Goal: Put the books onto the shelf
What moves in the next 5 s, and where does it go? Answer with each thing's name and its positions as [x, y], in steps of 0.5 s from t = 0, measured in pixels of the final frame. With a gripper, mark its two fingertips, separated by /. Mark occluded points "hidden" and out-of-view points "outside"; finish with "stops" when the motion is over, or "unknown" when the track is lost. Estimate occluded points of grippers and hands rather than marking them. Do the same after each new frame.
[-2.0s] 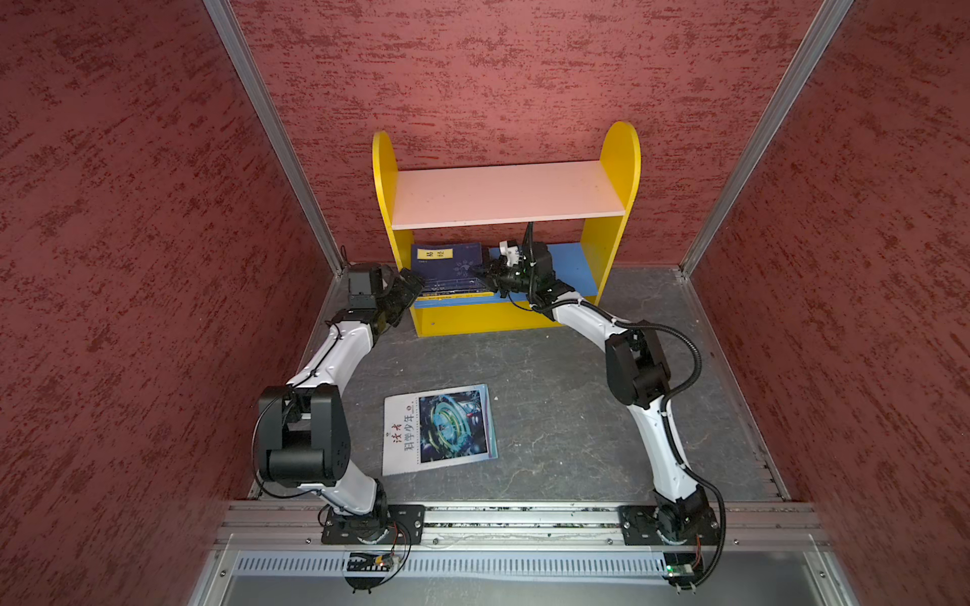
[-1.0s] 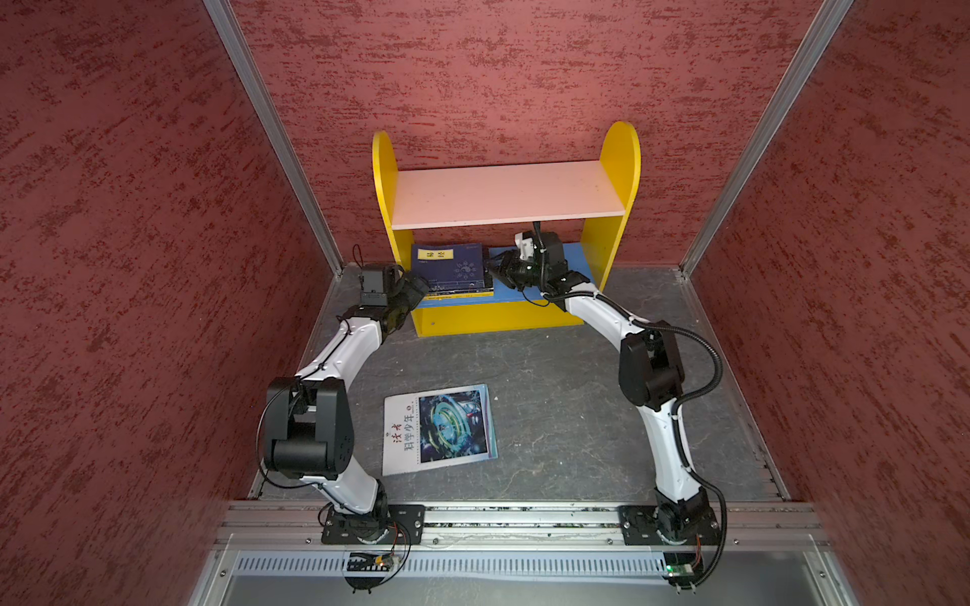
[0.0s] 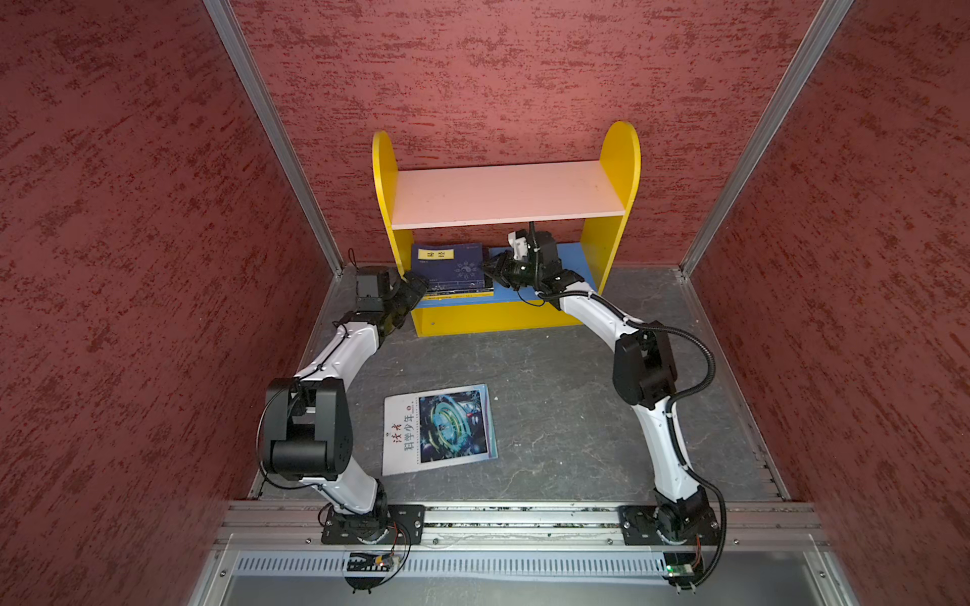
white magazine with blue galaxy cover: [440, 429] [440, 429] [440, 429] [440, 429] [440, 429] [457, 419] [482, 398] [503, 377] [501, 369] [498, 361] [494, 358]
robot's left gripper: [408, 305]/[427, 279] [404, 286]/[422, 263] [411, 320]/[432, 300] [393, 402]/[417, 375] [378, 435]/[404, 403] [400, 429]/[425, 402] [453, 400]/[478, 382] [460, 381]/[473, 372] [463, 372]/[464, 371] [457, 357]/[458, 355] [456, 354]/[456, 352]
robot's right gripper: [480, 264]/[484, 268] [481, 267]/[486, 271] [493, 286]/[499, 290] [490, 307]/[497, 310] [494, 380]/[506, 380] [495, 402]/[509, 402] [517, 351]/[530, 357] [524, 356]/[539, 362] [545, 346]/[560, 362] [547, 359]/[557, 380] [543, 366]/[552, 388]

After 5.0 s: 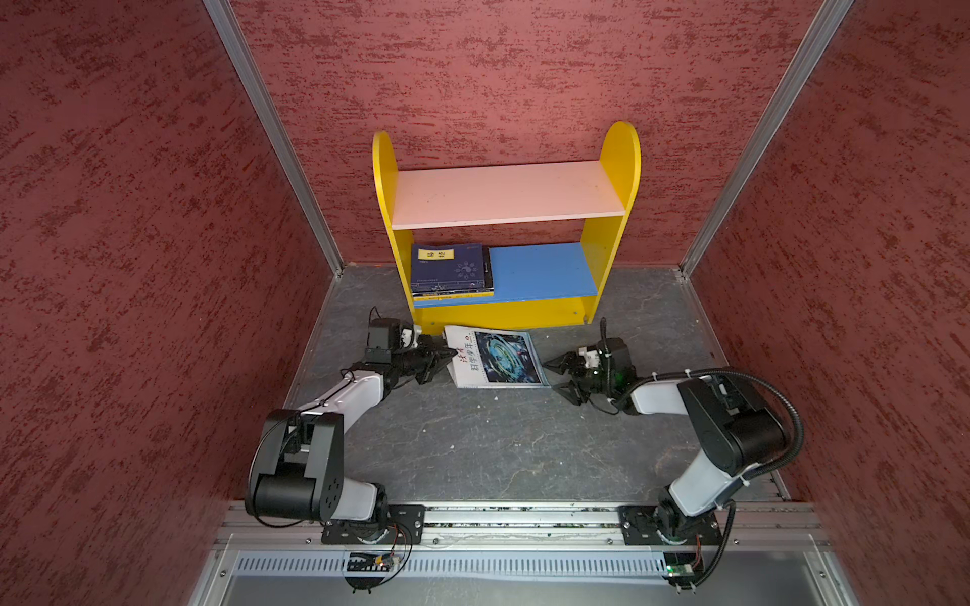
white magazine with blue galaxy cover: [494, 358] [490, 355] [482, 351] [485, 353] [488, 353] [488, 351] [480, 342] [492, 331] [500, 320] [488, 311] [471, 315]
robot's left gripper: [456, 354]/[456, 352] [451, 350]/[451, 349] [445, 346]/[445, 345] [448, 348]/[448, 347] [451, 351]/[452, 349] [444, 363]/[447, 354] [438, 358]/[440, 348] [428, 359]/[434, 340] [429, 368]/[435, 346] [430, 370]/[437, 347] [415, 371]/[421, 346]
robot's right gripper: [543, 366]/[552, 388] [545, 371]/[558, 393] [541, 367]/[551, 390] [526, 364]/[532, 386] [525, 367]/[526, 376] [530, 346]/[530, 348] [526, 332]/[526, 333] [536, 315]/[536, 316] [547, 313]/[547, 314] [524, 298]/[524, 301] [517, 307]/[517, 310]

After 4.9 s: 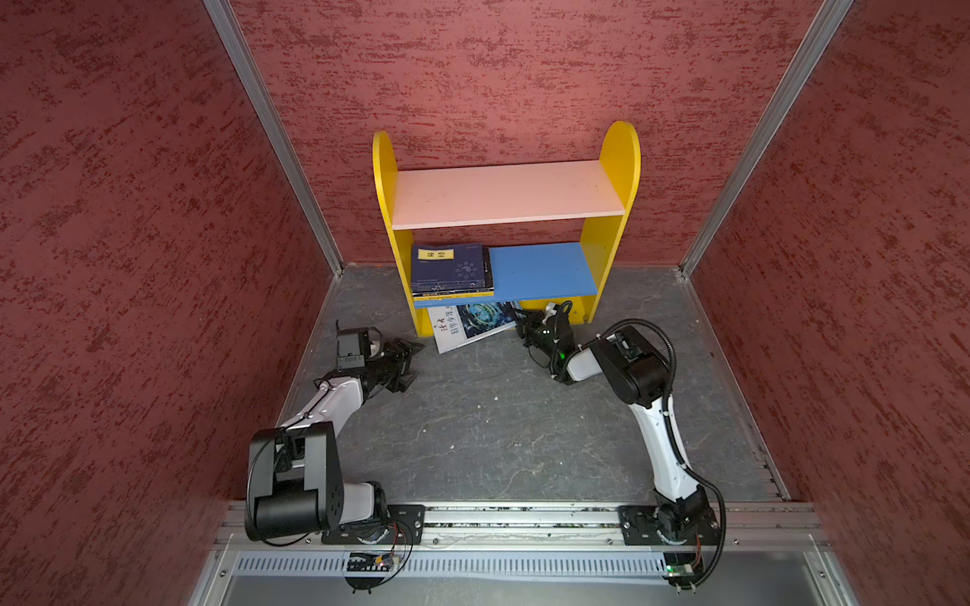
robot's left gripper: [418, 371]/[424, 346] [415, 363]/[420, 340] [438, 346]/[441, 335] [437, 344]/[439, 333] [439, 348]/[441, 335] [440, 352]/[442, 338] [440, 345]/[441, 338] [440, 330]/[441, 328] stops
robot's right gripper: [515, 309]/[515, 311] [515, 298]/[514, 300] [507, 306]/[507, 308] [508, 311]/[508, 314] [508, 312]/[508, 316] [507, 313]/[507, 316] [507, 314]/[507, 321] [506, 317]/[508, 325] [510, 323]/[512, 330] [510, 328]/[513, 337] [511, 334]/[513, 339]

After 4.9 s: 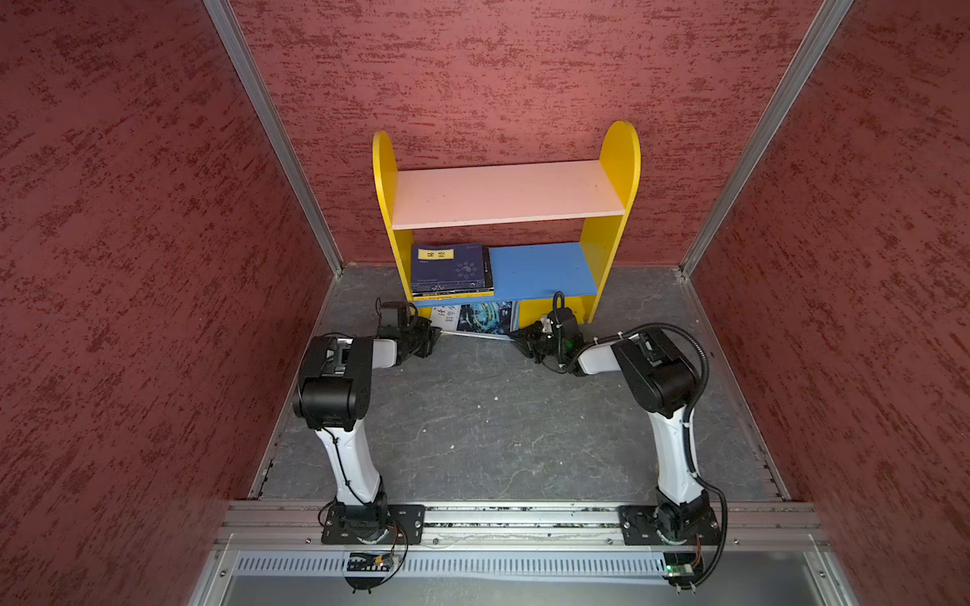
robot's left gripper: [440, 331]/[440, 329] [439, 331]/[439, 330] [436, 330]/[437, 327] [429, 343]/[432, 330] [388, 363]/[391, 349] [388, 365]/[392, 350] [388, 366]/[392, 351] [388, 366]/[392, 351] stops
robot's right gripper: [511, 334]/[513, 340] [513, 328]/[513, 330] [509, 316]/[510, 317] [506, 315]/[507, 317] [505, 317]/[506, 318] [508, 323]/[508, 324] [505, 319]/[505, 320] [505, 321]/[506, 322] [508, 320]/[509, 321] [506, 318]/[507, 320] [509, 319]/[513, 328]

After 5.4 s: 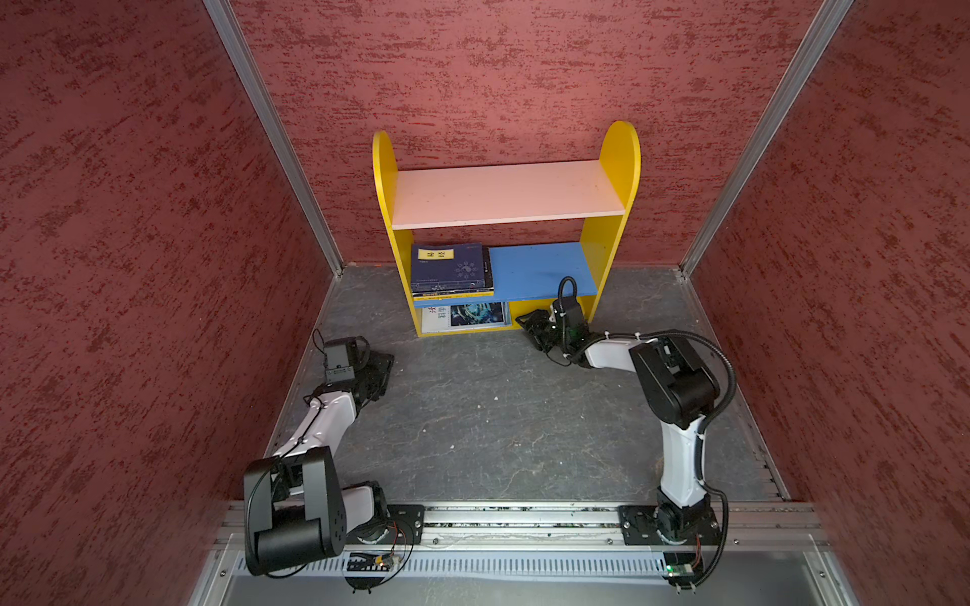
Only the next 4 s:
robot's left gripper: [388, 374]/[393, 357] [359, 350]/[378, 322] [337, 352]/[372, 336] [351, 353]/[385, 340] [376, 340]/[411, 336] stops
robot's right gripper: [518, 319]/[525, 331] [573, 301]/[595, 324] [650, 331]/[681, 359] [678, 350]/[711, 382] [676, 357]/[712, 387] [657, 356]/[696, 375] [643, 338]/[681, 349] stops

